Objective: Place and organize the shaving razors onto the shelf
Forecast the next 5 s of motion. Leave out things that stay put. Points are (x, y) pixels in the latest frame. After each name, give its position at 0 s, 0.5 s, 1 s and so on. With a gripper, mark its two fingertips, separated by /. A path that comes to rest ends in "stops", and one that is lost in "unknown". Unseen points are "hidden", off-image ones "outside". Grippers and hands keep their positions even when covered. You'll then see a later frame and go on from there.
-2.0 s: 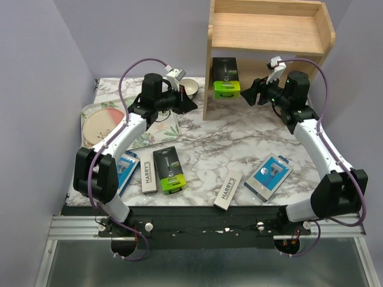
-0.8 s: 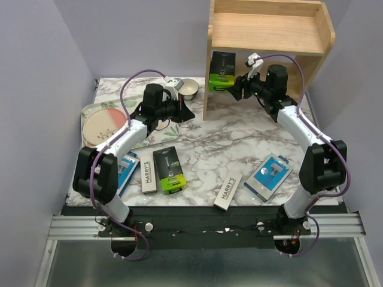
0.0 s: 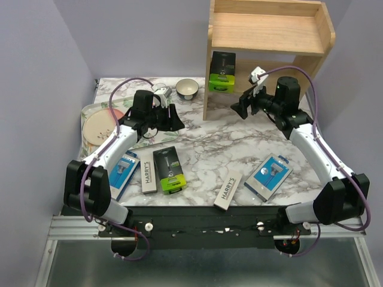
black and green razor box: (169, 170) (169, 170) (177, 166) (189, 160) (199, 156) (199, 156) (198, 154) (197, 149) (197, 140) stops
robot's left gripper: (176, 125)/(184, 126) (151, 153)/(164, 151) (158, 168)/(166, 163) (175, 154)/(179, 151) (186, 154)/(189, 151) (186, 154)/(189, 151) (185, 153)/(188, 151) (179, 155)/(189, 145) (178, 159)/(185, 144) (186, 155)/(192, 140) (191, 151)/(194, 142)
robot's right gripper: (231, 106)/(242, 94) (199, 158)/(206, 151) (187, 165)/(197, 161) (198, 167)/(208, 168) (203, 175)/(210, 178) (209, 176)/(216, 179) (207, 172)/(211, 174) (208, 166)/(208, 166) (203, 152)/(203, 152) (200, 155)/(200, 155) (200, 153)/(200, 153)

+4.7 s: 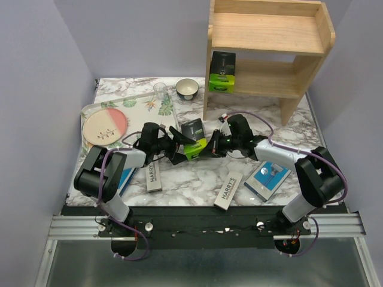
black and green razor box: (194, 139) (199, 138) (199, 138) (196, 137) (197, 137) (199, 134) (214, 121) (236, 102) (249, 86) (250, 78) (250, 78)
robot's left gripper: (190, 156)/(195, 142) (189, 150)/(193, 141) (189, 150)/(192, 142) (187, 149)/(191, 141) (188, 149)/(191, 141) (187, 149)/(191, 139) (154, 138)/(161, 126) (146, 139)/(153, 128) (144, 139)/(153, 129) (143, 140)/(153, 130) (157, 129)/(167, 122)
robot's right gripper: (199, 155)/(199, 155) (200, 153)/(200, 154) (207, 150)/(217, 157) (201, 146)/(209, 156) (201, 144)/(208, 155) (200, 141)/(204, 147) (220, 131)/(226, 134) (249, 117)/(255, 121) (253, 98)/(256, 104) (252, 82)/(258, 94) (260, 83)/(270, 90)

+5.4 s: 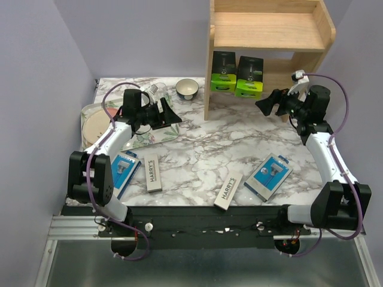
white Harry's razor box: (153, 173) (153, 173) (153, 173) (153, 173) (153, 173) (153, 173) (153, 173) (155, 173) (195, 152) stops
robot's left gripper: (171, 124)/(181, 120) (171, 126)/(181, 123) (169, 129)/(181, 126) (171, 136)/(183, 134) (172, 128)/(185, 130) (150, 135)/(166, 142) (144, 160)/(161, 163) (151, 166)/(164, 164) (187, 147)/(202, 142) (146, 129)/(158, 118) (136, 150)/(146, 137)
robot's right gripper: (258, 102)/(273, 98) (256, 95)/(271, 86) (250, 89)/(262, 77) (250, 91)/(258, 75) (252, 107)/(260, 89) (247, 134)/(253, 113) (235, 152)/(237, 132) (232, 148)/(235, 128) (224, 150)/(232, 133) (192, 149)/(208, 143) (190, 156)/(207, 156)

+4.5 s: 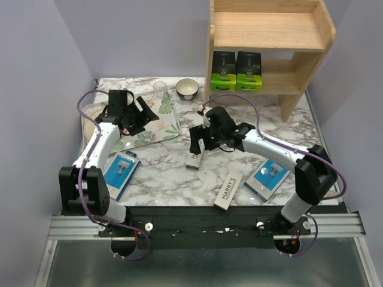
white Harry's razor box: (195, 152) (195, 152) (195, 152) (196, 149) (198, 148) (200, 147) (227, 124) (271, 103) (279, 85) (272, 77) (272, 80)
robot's left gripper: (146, 129)/(158, 118) (136, 150)/(146, 137) (135, 153)/(143, 139) (135, 153)/(143, 138) (134, 151)/(142, 137) (135, 153)/(142, 138) (134, 147)/(141, 132) (133, 135)/(142, 121) (137, 136)/(146, 122) stops
robot's right gripper: (192, 149)/(208, 143) (190, 156)/(207, 156) (183, 161)/(201, 160) (190, 163)/(202, 161) (192, 160)/(210, 156) (197, 160)/(209, 156) (207, 143)/(217, 137) (263, 121)/(277, 119) (273, 102)/(286, 101) (263, 87)/(282, 83) (263, 82)/(285, 78)

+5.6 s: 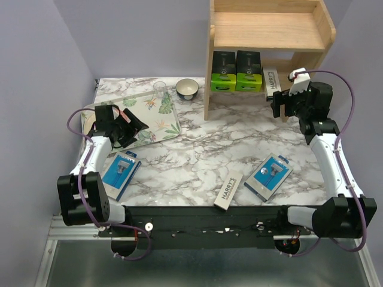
white Harry's razor box: (272, 84) (272, 83) (271, 80) (271, 78) (272, 77) (272, 77) (271, 76) (267, 76) stops
robot's left gripper: (137, 138)/(148, 126) (137, 133)/(149, 122) (137, 135)/(149, 125) (139, 134)/(152, 125) (137, 136)/(151, 129) (140, 134)/(154, 128) (139, 137)/(154, 132) (139, 138)/(155, 133) (139, 132)/(156, 129) (159, 142)/(174, 142) (209, 159)/(222, 170)
robot's right gripper: (271, 104)/(291, 97) (273, 102)/(288, 96) (271, 97)/(282, 91) (267, 95)/(279, 87) (275, 94)/(290, 85) (284, 88)/(284, 88) (285, 79)/(285, 79) (272, 78)/(272, 78) (278, 78)/(279, 78) (260, 121)/(269, 117) (256, 138)/(273, 137)

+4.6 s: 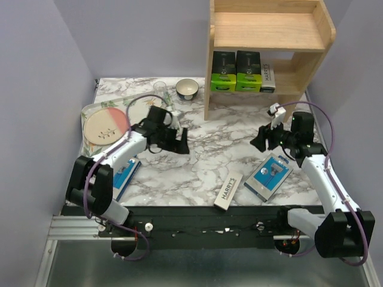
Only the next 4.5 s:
white Harry's razor box: (228, 190) (228, 190) (228, 190) (224, 178) (215, 148) (215, 146) (215, 146) (220, 142) (238, 130) (256, 118)
robot's left gripper: (174, 148)/(188, 152) (214, 162)/(227, 174) (227, 173)/(239, 187) (222, 168)/(235, 178) (208, 136)/(225, 138) (176, 128)/(196, 130) (124, 134)/(141, 128) (125, 133)/(140, 124) (128, 137)/(143, 127) (134, 137)/(147, 126)
robot's right gripper: (252, 140)/(261, 134) (258, 136)/(275, 136) (265, 134)/(283, 137) (265, 139)/(282, 141) (259, 143)/(275, 147) (226, 147)/(243, 145) (206, 143)/(223, 143) (203, 153)/(221, 152) (210, 158)/(223, 157) (227, 142)/(238, 138)

